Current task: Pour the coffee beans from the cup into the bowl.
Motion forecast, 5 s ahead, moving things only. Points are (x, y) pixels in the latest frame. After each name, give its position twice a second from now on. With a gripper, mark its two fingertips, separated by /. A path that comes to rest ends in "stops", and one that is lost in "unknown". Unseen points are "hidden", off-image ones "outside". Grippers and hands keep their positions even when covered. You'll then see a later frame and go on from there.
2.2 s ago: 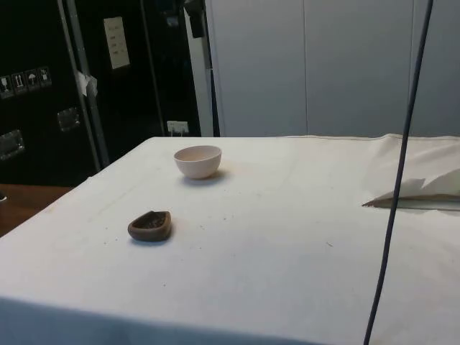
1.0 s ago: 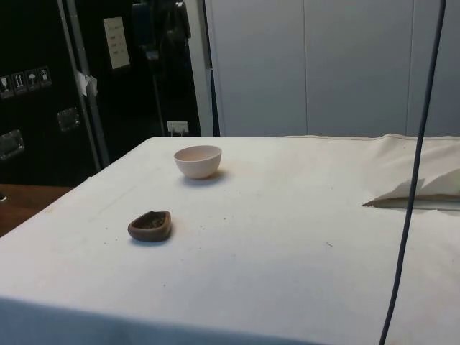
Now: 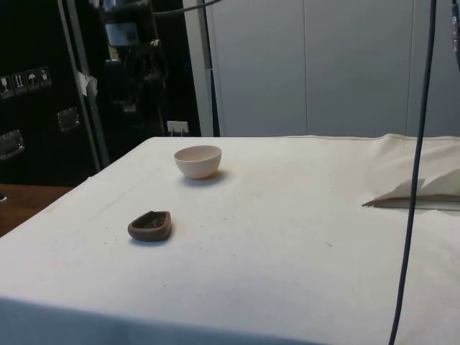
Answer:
black two-finger gripper: (137, 129)/(158, 106) (134, 153)/(154, 129) (136, 172)/(153, 145) (134, 193)/(151, 164) (133, 212)/(151, 181) (131, 230)/(151, 198) (131, 241)/(150, 207) (131, 246)/(150, 212) (131, 250)/(150, 217) (133, 251)/(151, 219) (138, 250)/(151, 223)

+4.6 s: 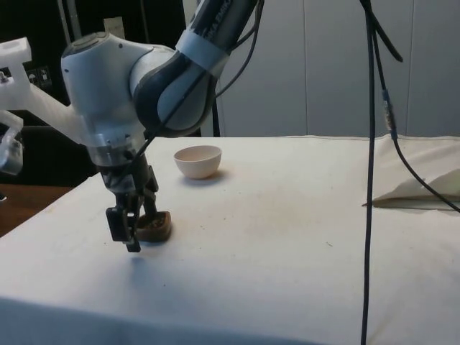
small brown wooden cup: (150, 226) (150, 226) (151, 226) (151, 226) (148, 211) (146, 189) (144, 168) (145, 149) (148, 130) (156, 120) (166, 114)
black two-finger gripper: (134, 251)/(152, 219) (139, 249)/(151, 224) (143, 244)/(150, 229) (145, 241)/(149, 231) (143, 227)/(147, 218) (140, 205)/(144, 196) (139, 184)/(143, 175) (140, 164)/(144, 155) (143, 144)/(147, 136) (151, 133)/(155, 126) (161, 126)/(165, 119)

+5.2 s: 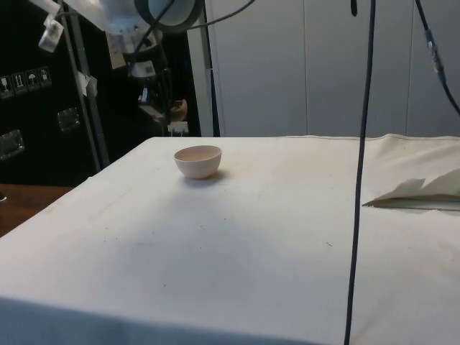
small brown wooden cup: (170, 111) (180, 110) (183, 112) (186, 114) (187, 117) (187, 119) (189, 122) (189, 125) (188, 126) stops
black two-finger gripper: (165, 124)/(169, 117) (175, 121)/(178, 115) (177, 121)/(181, 116) (180, 121)/(184, 116) (181, 122)/(185, 117) (181, 123)/(185, 118) (183, 124)/(187, 119) stops

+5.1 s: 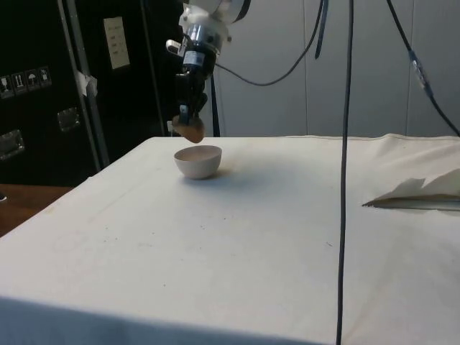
small brown wooden cup: (188, 129) (187, 126) (186, 120) (187, 118) (187, 117) (185, 116) (185, 119) (184, 116) (186, 111) (188, 107) (188, 104)
black two-finger gripper: (183, 123)/(187, 121) (183, 117)/(186, 117) (182, 110)/(185, 111) (183, 107)/(186, 109) (183, 105)/(186, 107) (181, 103)/(185, 106) (180, 104)/(184, 107) (179, 99)/(183, 103) (182, 93)/(186, 97) (184, 88)/(188, 92) (185, 85)/(188, 89)

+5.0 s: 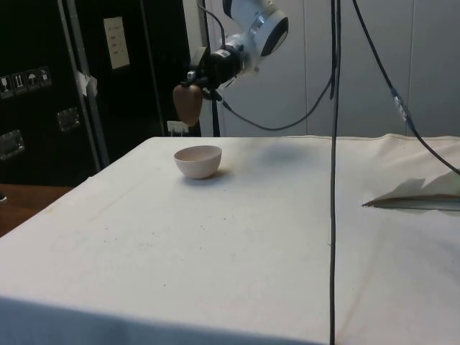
small brown wooden cup: (188, 104) (183, 107) (178, 114) (176, 119) (174, 126) (173, 132) (175, 138) (184, 139) (195, 141) (202, 145) (208, 149)
black two-finger gripper: (185, 85)/(188, 89) (178, 88)/(182, 92) (174, 94)/(178, 98) (171, 101)/(175, 105) (169, 108)/(173, 111) (168, 115)/(172, 119) (171, 122)/(175, 125) (181, 125)/(185, 128) (193, 128)/(196, 131) (201, 134)/(203, 135) (207, 140)/(209, 141)

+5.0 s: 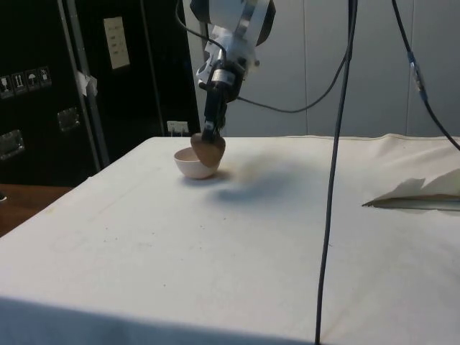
small brown wooden cup: (208, 149) (212, 152) (223, 154) (232, 155) (240, 154) (246, 153) (246, 154) (247, 159) (250, 162) (254, 164) (259, 166)
black two-finger gripper: (207, 140)/(209, 141) (211, 144)/(213, 144) (222, 148)/(224, 147) (232, 151)/(233, 149) (239, 150)/(240, 148) (245, 151)/(246, 148) (246, 153)/(246, 149) (247, 159)/(247, 155) (250, 165)/(250, 160) (255, 168)/(255, 163) (260, 170)/(259, 165)

